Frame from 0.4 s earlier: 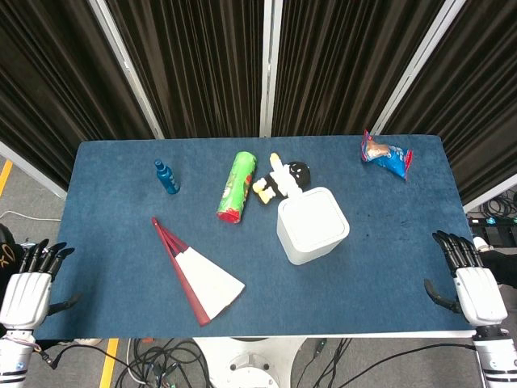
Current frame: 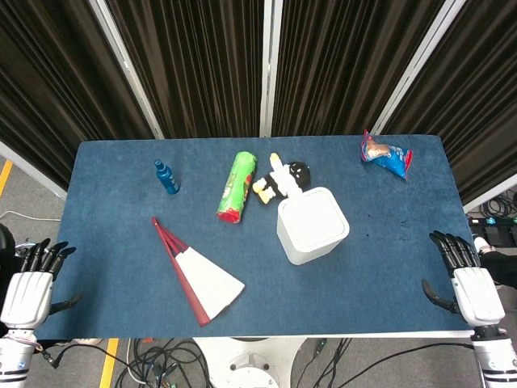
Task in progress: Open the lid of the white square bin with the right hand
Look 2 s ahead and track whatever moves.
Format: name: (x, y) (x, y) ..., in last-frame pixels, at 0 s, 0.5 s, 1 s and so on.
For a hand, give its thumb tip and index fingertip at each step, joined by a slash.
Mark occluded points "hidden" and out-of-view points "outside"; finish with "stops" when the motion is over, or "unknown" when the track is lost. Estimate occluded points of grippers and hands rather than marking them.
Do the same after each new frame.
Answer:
right robot hand: (424, 281)/(431, 234) (387, 270)/(380, 223) (334, 255)/(316, 226) (323, 251)/(310, 231) (373, 240)/(368, 193)

